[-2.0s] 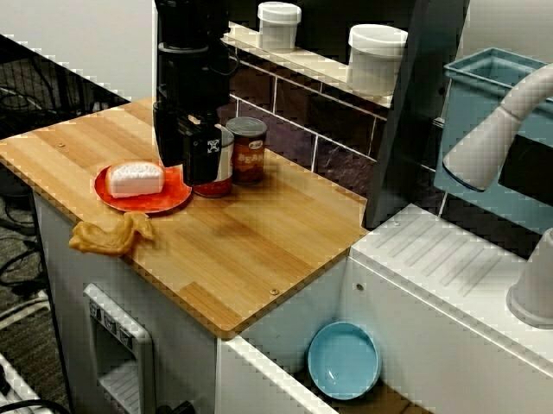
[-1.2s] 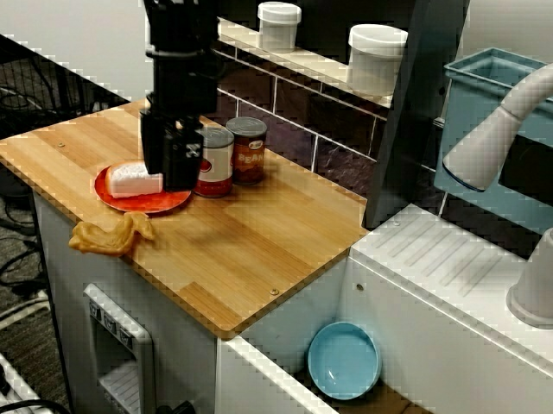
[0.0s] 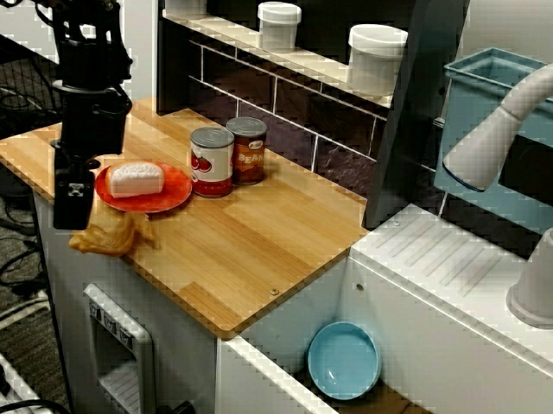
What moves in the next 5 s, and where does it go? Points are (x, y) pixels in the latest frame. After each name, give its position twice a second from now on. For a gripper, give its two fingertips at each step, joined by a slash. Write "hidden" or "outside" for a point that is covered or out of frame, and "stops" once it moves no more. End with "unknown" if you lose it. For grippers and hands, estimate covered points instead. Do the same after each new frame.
toy chicken wing: (112, 236) (112, 236) (112, 236) (112, 236) (112, 236) (122, 235) (144, 233) (171, 229) (196, 224) (222, 219) (240, 215)
black robot gripper: (71, 227)/(76, 204) (42, 231)/(50, 208) (35, 255)/(38, 230) (40, 277)/(33, 255) (45, 288)/(35, 279) (61, 274)/(55, 270) (96, 249)/(89, 247) (135, 235)/(127, 235) (164, 237)/(156, 237) (193, 238)/(185, 239) (208, 237)/(200, 238)

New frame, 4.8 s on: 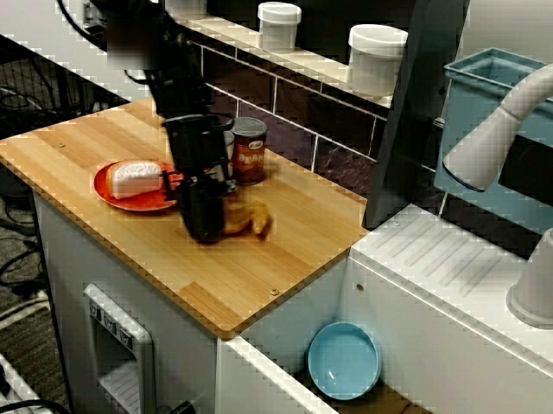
toy chicken wing: (237, 216) (245, 213) (250, 211) stops
black robot gripper: (211, 239)/(203, 240) (203, 235)/(195, 235) (191, 218)/(183, 219) (171, 180)/(162, 182) (157, 130)/(149, 132) (157, 118)/(149, 120) (164, 117)/(156, 120) (176, 115)/(168, 117) (186, 118)/(178, 121) (206, 137)/(197, 140) (204, 145)/(195, 148)

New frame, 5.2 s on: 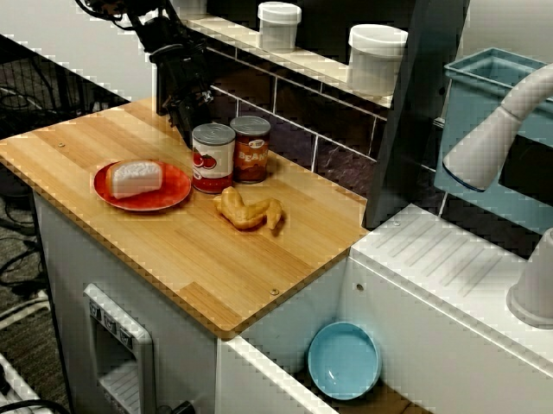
toy chicken wing: (250, 211) (249, 213) (259, 220) (262, 221) (263, 222) stops
red plate: (143, 185) (143, 185) (135, 187) (132, 189) (128, 189) (121, 189) stops
white and orange toy sushi: (135, 179) (135, 179) (129, 177) (127, 178) (124, 178) (118, 178) stops
red and white tomato can: (213, 159) (222, 167) (242, 179) (245, 181) (245, 181) (246, 181) stops
black robot gripper: (203, 148)/(194, 151) (204, 166)/(196, 169) (210, 197)/(201, 198) (214, 205)/(206, 207) (210, 203)/(201, 204) (200, 164)/(192, 166) (222, 154)/(213, 157) (225, 144)/(216, 148) (226, 145)/(218, 148) (231, 156)/(222, 159) (234, 164)/(226, 167)

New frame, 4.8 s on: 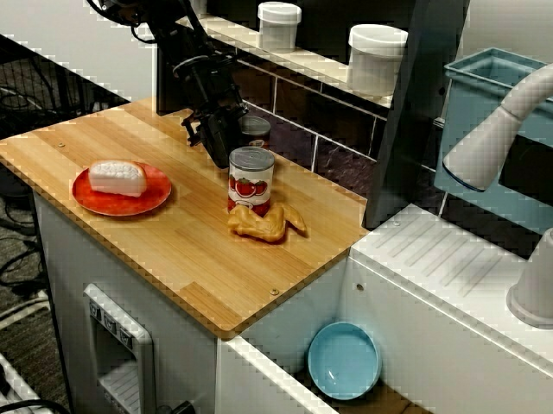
toy chicken wing: (266, 223) (267, 225) (274, 231) (280, 238) (283, 241) stops
red and white tomato can: (251, 182) (253, 183) (268, 189) (282, 194) (290, 198) stops
brown beans can: (250, 150) (251, 151) (255, 153) (260, 155) (263, 156) (263, 159) (264, 160) (264, 160) (264, 160) (264, 160) hidden
black robot gripper: (234, 164)/(226, 167) (236, 165)/(228, 169) (246, 172)/(238, 175) (257, 178)/(248, 182) (263, 183)/(254, 186) (256, 175)/(233, 188) (246, 159)/(220, 176) (238, 171)/(214, 175) (232, 192)/(211, 183) (230, 227)/(217, 205) (237, 259)/(240, 226)

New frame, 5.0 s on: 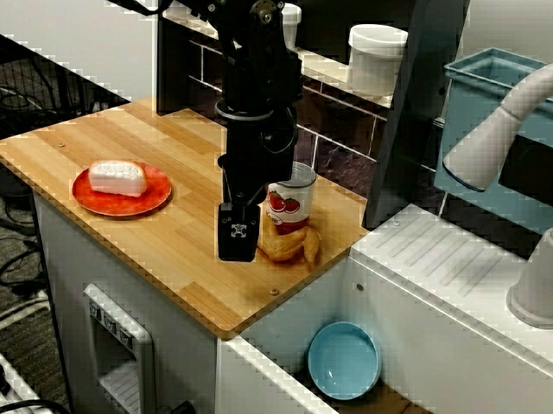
red and white tomato can: (290, 198) (290, 198) (290, 197) (290, 193) (290, 187) stops
black robot gripper: (237, 259)/(240, 226) (256, 256)/(270, 221) (275, 251)/(295, 213) (283, 237)/(302, 202) (287, 231)/(303, 199) (282, 233)/(299, 202) (264, 235)/(284, 207) (259, 237)/(279, 208) (254, 239)/(274, 210) (256, 238)/(275, 209) (260, 234)/(277, 206)

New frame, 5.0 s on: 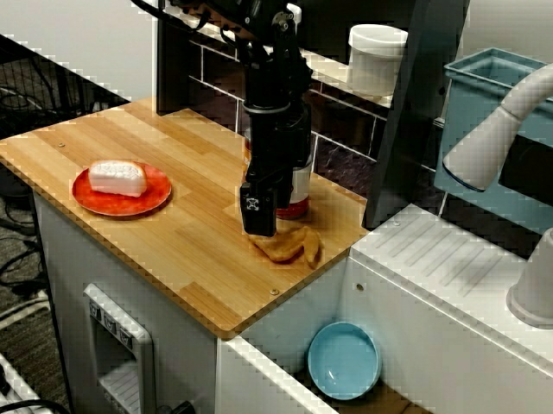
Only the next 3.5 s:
black robot gripper: (260, 234)/(277, 206) (261, 225)/(277, 200) (261, 232)/(276, 206) (264, 238)/(279, 211) (268, 245)/(281, 217) (267, 254)/(280, 226) (263, 256)/(276, 231) (261, 255)/(272, 232)

